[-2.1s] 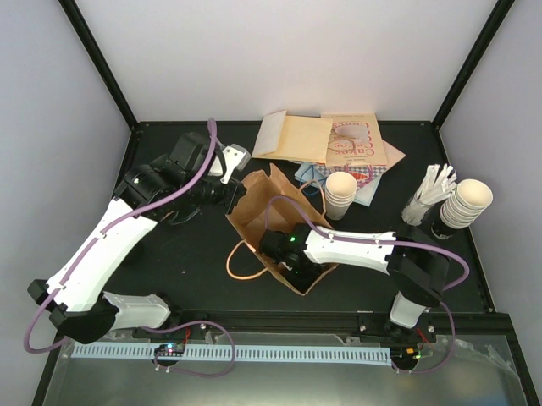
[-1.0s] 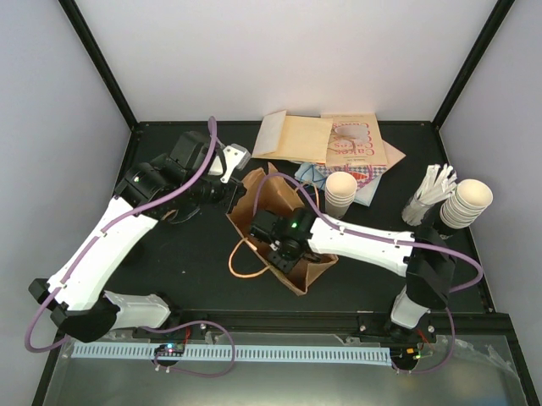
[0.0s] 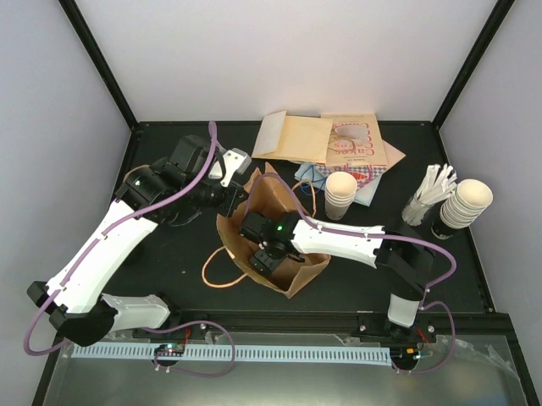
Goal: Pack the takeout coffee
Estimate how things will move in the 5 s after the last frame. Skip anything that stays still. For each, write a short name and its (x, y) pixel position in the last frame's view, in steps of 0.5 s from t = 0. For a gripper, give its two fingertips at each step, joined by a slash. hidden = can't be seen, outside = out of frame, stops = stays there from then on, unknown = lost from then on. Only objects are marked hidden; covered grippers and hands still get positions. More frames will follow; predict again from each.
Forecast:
brown paper bag: (273, 232) (276, 228) (273, 221) (260, 195) (258, 167) stops
robot's left gripper: (247, 196)/(247, 196) (242, 192)/(242, 192) (233, 187)/(233, 187) (220, 154)/(220, 154) (206, 128)/(226, 127) (149, 179)/(176, 176) (160, 202)/(182, 197) (163, 200)/(182, 196) (171, 202)/(180, 200) (171, 199)/(174, 198) (165, 193)/(167, 193)
robot's right gripper: (262, 265)/(282, 243) (269, 255)/(281, 243) (259, 213)/(274, 198) (295, 185)/(314, 170) (310, 196)/(333, 179) (315, 207)/(339, 191) (315, 221)/(337, 207) stops

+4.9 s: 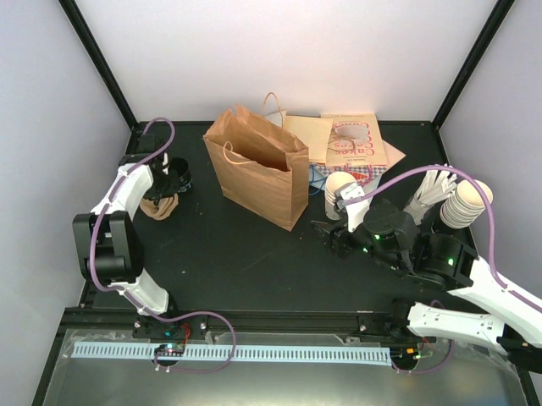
brown pulp cup carrier: (151, 189) (151, 191) (153, 194) (155, 197) (153, 198) (149, 197) (160, 206) (198, 232) (239, 248) (253, 252) (253, 251)
robot's left gripper: (166, 194)/(168, 194) (166, 197)/(168, 197) (167, 199)/(169, 199) (171, 205)/(174, 205) (167, 208)/(175, 209) (163, 207)/(164, 207) (157, 200)/(158, 200) (205, 239)/(207, 239) (258, 264)/(274, 271) (246, 247)/(268, 253) (219, 252)/(239, 248)
robot's right gripper: (312, 223)/(334, 208) (312, 224)/(334, 209) (312, 225)/(333, 210) (312, 225)/(334, 210) (313, 225)/(335, 210) (313, 225)/(335, 211) (309, 228)/(329, 213) (310, 226)/(331, 212) (309, 226)/(330, 212) (308, 241)/(329, 224) (281, 265)/(291, 234)

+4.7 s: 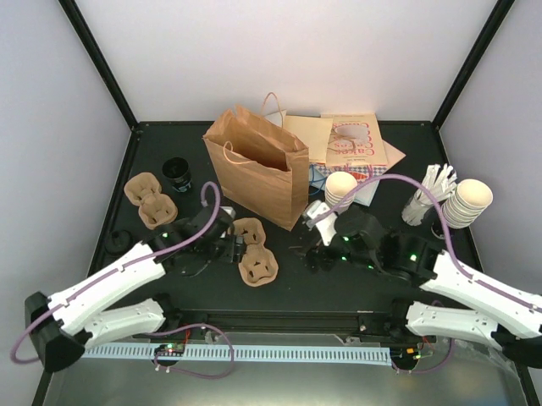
brown pulp cup carrier: (253, 251) (253, 251) (253, 251) (253, 251) (253, 252) (252, 252) (251, 251) (264, 244) (301, 226) (337, 207) (342, 208)
robot's left gripper: (221, 245)/(245, 247) (230, 248)/(242, 243) (234, 243)/(241, 239) (222, 240)/(229, 235) (219, 244)/(227, 239) (214, 240)/(222, 235) (211, 236)/(219, 231) (198, 212)/(207, 209) (235, 214)/(247, 211) (255, 175)/(272, 158) (248, 172)/(264, 153)
robot's right gripper: (291, 249)/(312, 224) (278, 273)/(280, 242) (266, 273)/(262, 245) (255, 264)/(249, 239) (255, 263)/(248, 242) (253, 256)/(248, 244) (252, 253)/(248, 242) (260, 248)/(257, 234) (305, 230)/(310, 217) (345, 215)/(355, 205) (348, 217)/(357, 207)

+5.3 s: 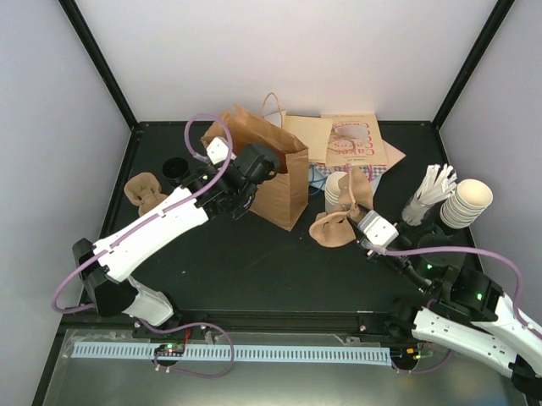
brown paper bag: (257, 167) (256, 172) (254, 196) (253, 226) (253, 231) (253, 228) (260, 229) (265, 231) (269, 234) (276, 241) (277, 241)
brown pulp cup carrier: (342, 208) (325, 201) (304, 210) (281, 223) (273, 226) (269, 227) (267, 225) (263, 229) (262, 230) (267, 228) (268, 227)
robot's left gripper: (243, 166)/(249, 160) (233, 170)/(233, 170) (229, 176)/(229, 176) (231, 192)/(231, 192) (232, 194)/(232, 194) (234, 196)/(234, 196) (246, 198)/(246, 198) (251, 197)/(251, 197) (253, 197)/(253, 197) (265, 212)/(265, 212) (268, 226)/(268, 227)
robot's right gripper: (348, 218)/(358, 207) (333, 207)/(342, 192) (312, 199)/(320, 184) (288, 213)/(294, 200) (288, 219)/(293, 207) (274, 220)/(282, 210) (271, 220)/(282, 213) (268, 224)/(279, 216) (274, 240)/(284, 230) (278, 279)/(286, 267) (271, 273)/(279, 259)

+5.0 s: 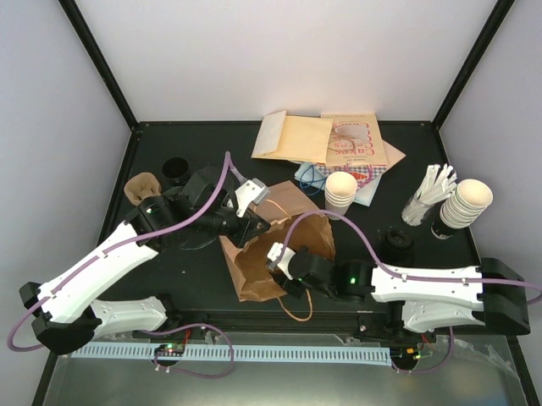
brown pulp cup carrier: (268, 227) (268, 228) (267, 227) (267, 232) (268, 237) (268, 238) (268, 233) (269, 231) (268, 229) (268, 232) (269, 237)
robot's right gripper: (270, 273)/(278, 259) (267, 267)/(268, 248) (274, 251)/(273, 231) (278, 243)/(276, 222) (275, 246)/(272, 225) (275, 240)/(274, 236) (276, 232)/(276, 230) (270, 226)/(270, 225) (270, 225)/(270, 223) (262, 221)/(262, 219) (271, 242)/(270, 225)

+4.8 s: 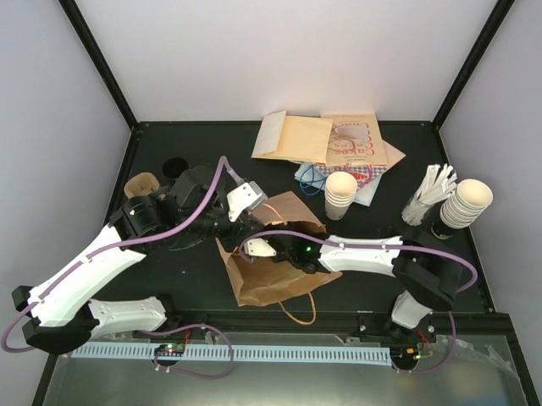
brown paper bag: (277, 250) (276, 246) (274, 241) (275, 250) (282, 254) (284, 257) (285, 259) (285, 261) (286, 257) (289, 256) (290, 263)
brown pulp cup carrier: (269, 237) (268, 236) (268, 233) (270, 234) (275, 238) (276, 241) (277, 244) (278, 244) (278, 243) (281, 243) (285, 249)
robot's left gripper: (262, 227)/(262, 227) (265, 227)/(265, 227) (263, 214)/(263, 214) (266, 219)/(266, 219) (270, 227)/(270, 227) (271, 229)/(271, 230) (267, 233)/(267, 233) (268, 234)/(268, 234) (270, 235)/(270, 235) (275, 236)/(275, 236) (277, 244)/(277, 244)
robot's right gripper: (270, 238)/(268, 226) (270, 249)/(271, 228) (261, 245)/(269, 230) (267, 259)/(270, 253) (273, 253)/(274, 251) (271, 238)/(271, 238) (271, 246)/(271, 246) (276, 255)/(276, 255) (272, 238)/(272, 238) (272, 245)/(272, 245) (275, 270)/(275, 270)

